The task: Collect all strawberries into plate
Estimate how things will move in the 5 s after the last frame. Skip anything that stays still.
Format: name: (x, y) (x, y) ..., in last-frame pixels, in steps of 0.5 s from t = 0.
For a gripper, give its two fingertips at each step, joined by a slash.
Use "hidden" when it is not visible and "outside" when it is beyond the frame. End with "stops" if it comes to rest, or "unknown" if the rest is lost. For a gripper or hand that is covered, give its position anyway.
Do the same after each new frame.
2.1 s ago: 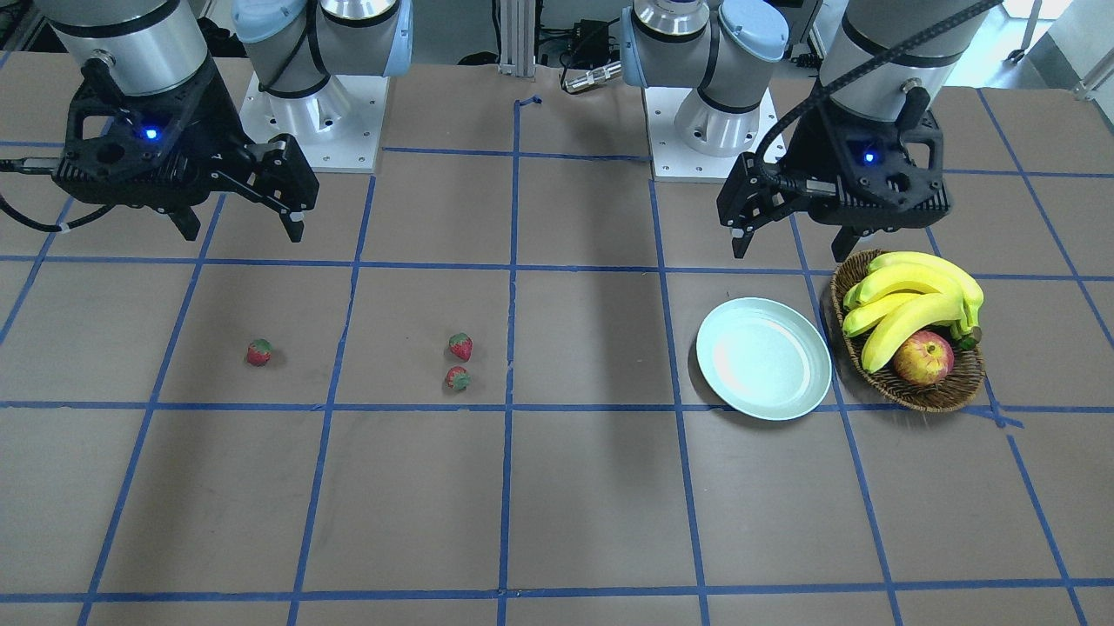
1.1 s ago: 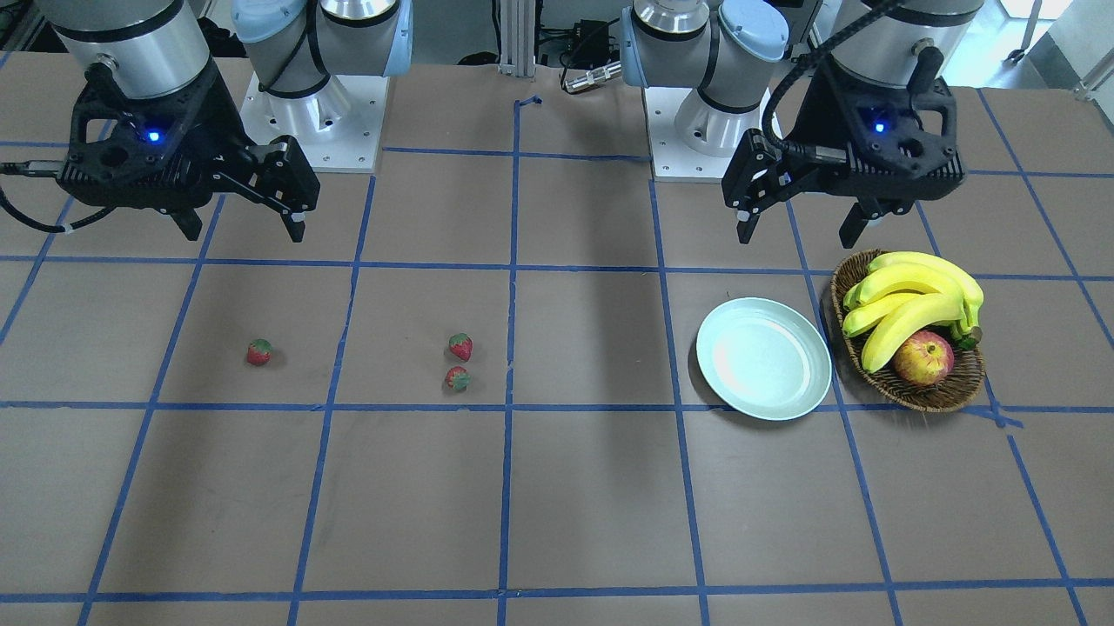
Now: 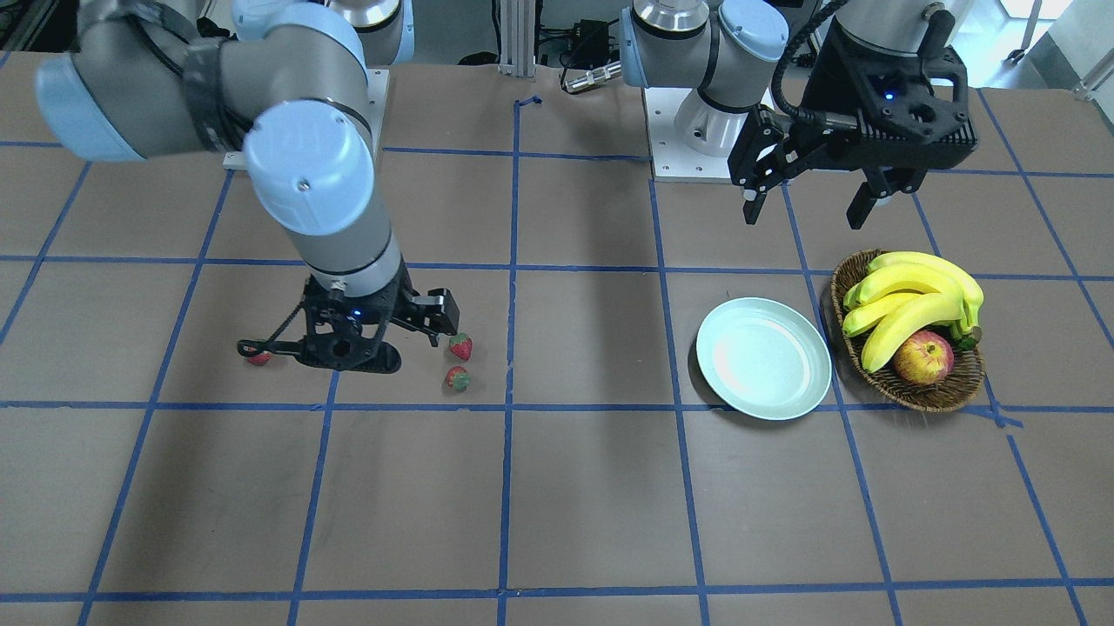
red strawberry: (456, 377) hidden hidden hidden hidden hidden hidden (621, 398) stops
robot's left gripper: (846, 229)/(752, 225) (850, 229)/(757, 225) (861, 227)/(767, 224) (865, 224)/(772, 221) stops
robot's right gripper: (430, 336)/(355, 329) (480, 368)/(417, 363) (485, 374)/(430, 371) (472, 376)/(451, 375) (534, 372)/(513, 372) (604, 351)/(584, 353) (614, 336)/(571, 340) (540, 344)/(479, 344) (470, 350)/(414, 347) (470, 347)/(437, 347) (480, 346)/(459, 346)

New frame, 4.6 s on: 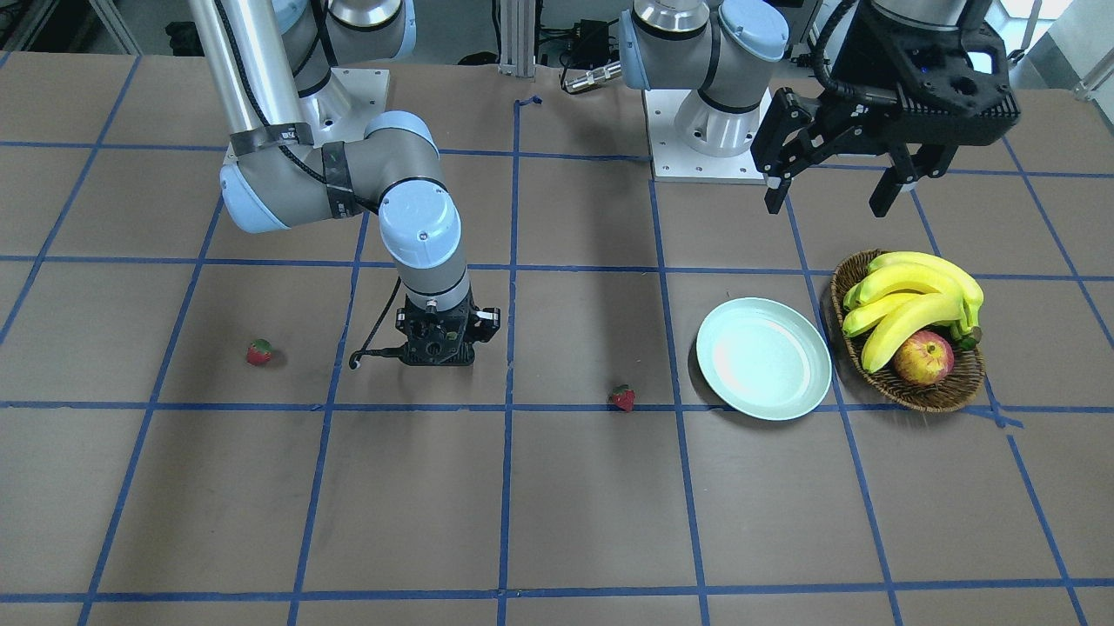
red strawberry: (259, 353) (259, 353) (259, 353) (259, 353) (259, 353) (259, 353) (259, 353) (282, 352) (325, 351) (368, 350) (440, 352)
robot's left gripper: (868, 217)/(774, 214) (870, 217)/(775, 214) (873, 218)/(778, 214) (895, 220)/(799, 214) (891, 228)/(797, 221) (857, 269)/(770, 262) (756, 339)/(683, 339) (683, 372)/(621, 378) (653, 389)/(599, 398) (647, 396)/(598, 406) (637, 399)/(608, 405)
robot's right gripper: (469, 347)/(443, 346) (497, 344)/(477, 344) (574, 329)/(553, 329) (585, 334)/(536, 333) (458, 361)/(393, 356) (313, 352)/(246, 344) (287, 345)/(230, 339) (285, 355)/(243, 352) (273, 358)/(251, 356) (389, 351)/(369, 349) (529, 338)/(509, 338)

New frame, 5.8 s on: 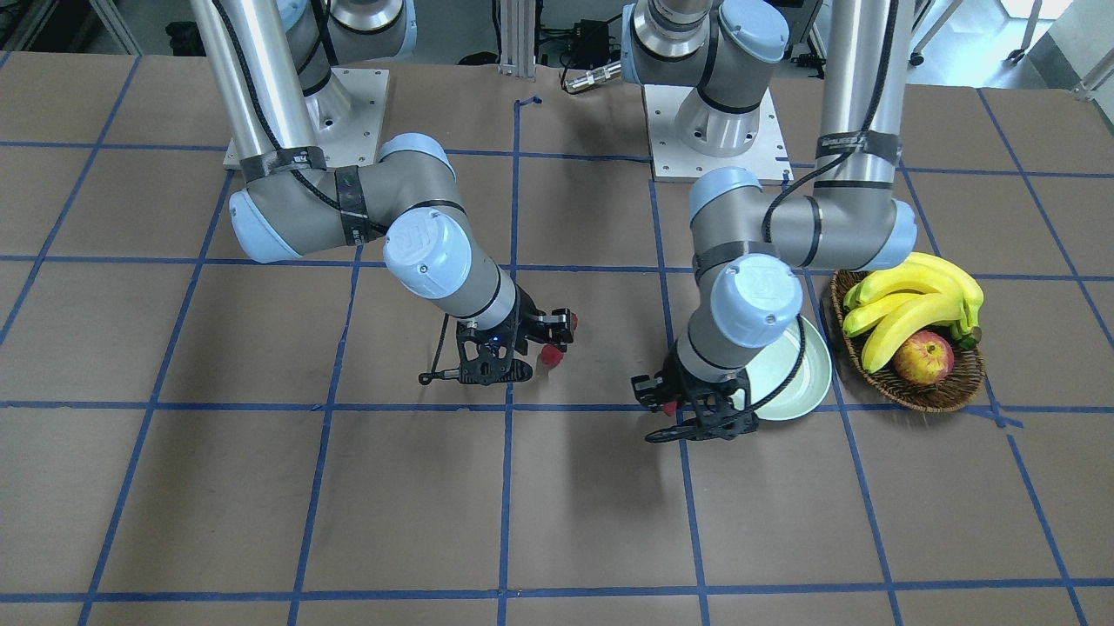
red strawberry: (667, 405) (766, 391) (776, 383) (773, 376) (770, 368) stops
robot's left gripper: (693, 405)/(673, 408) (777, 396)/(756, 396) (780, 370)/(760, 369) (787, 372)/(729, 366) (667, 346)/(606, 338) (586, 326)/(529, 319) (591, 323)/(537, 319) (585, 326)/(545, 324) (576, 327)/(556, 325) (634, 354)/(614, 353) (738, 370)/(717, 367)
robot's right gripper: (562, 344)/(523, 347) (517, 341)/(452, 344) (408, 334)/(326, 333) (279, 295)/(182, 290) (255, 241)/(156, 234) stops

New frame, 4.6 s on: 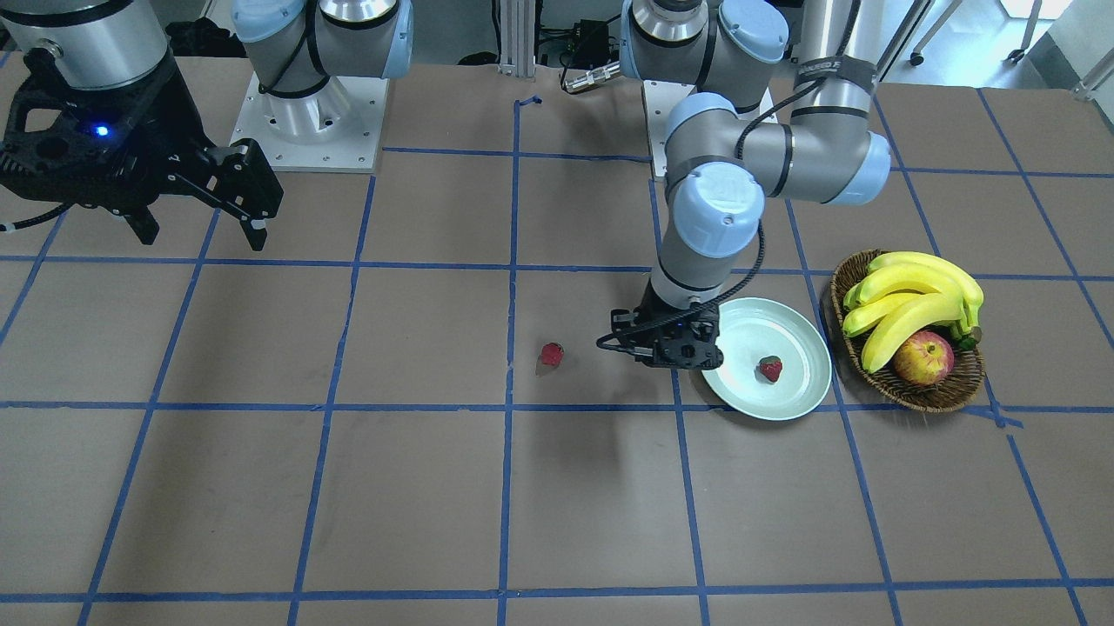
robot's left gripper: (664, 361)/(643, 360) (752, 369)/(731, 366) (764, 367)/(743, 364) (779, 362)/(723, 361) (719, 358)/(660, 355) (608, 368)/(555, 353) (578, 374)/(531, 358) (565, 365)/(521, 348) (559, 362)/(530, 351) (559, 365)/(539, 357) (645, 373)/(623, 369)
robot's right gripper: (258, 244)/(158, 238) (259, 244)/(160, 238) (258, 244)/(160, 236) (257, 238)/(158, 231) (256, 238)/(155, 232) (259, 241)/(158, 235) (270, 245)/(172, 240) (284, 223)/(182, 219) (309, 237)/(210, 235) (301, 227)/(199, 226) (298, 223)/(195, 221)

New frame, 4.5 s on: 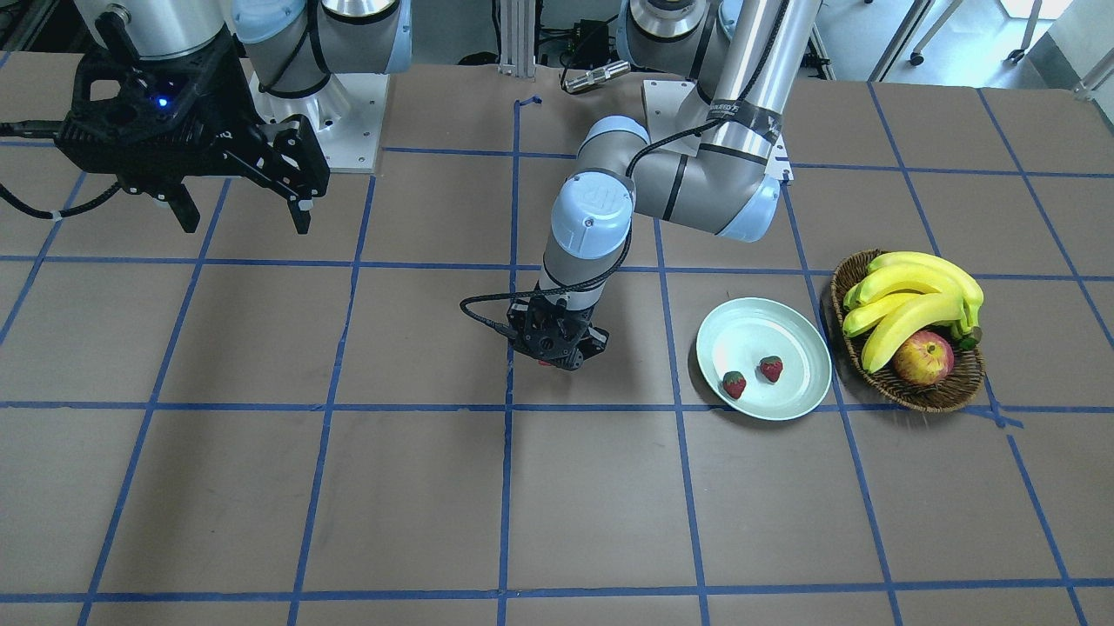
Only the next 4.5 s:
robot's left gripper: (558, 365)/(538, 357) (644, 373)/(621, 369) (745, 373)/(723, 369) (759, 377)/(738, 372) (777, 372)/(755, 369) (789, 370)/(743, 364) (802, 343)/(752, 337) (796, 265)/(735, 261) (819, 216)/(747, 212) (816, 220)/(741, 214)
robot's right gripper: (301, 227)/(199, 226) (298, 223)/(195, 221) (301, 214)/(200, 213) (307, 195)/(208, 195) (327, 207)/(231, 209) (333, 224)/(239, 227) (313, 214)/(211, 216) (313, 218)/(210, 221) stops

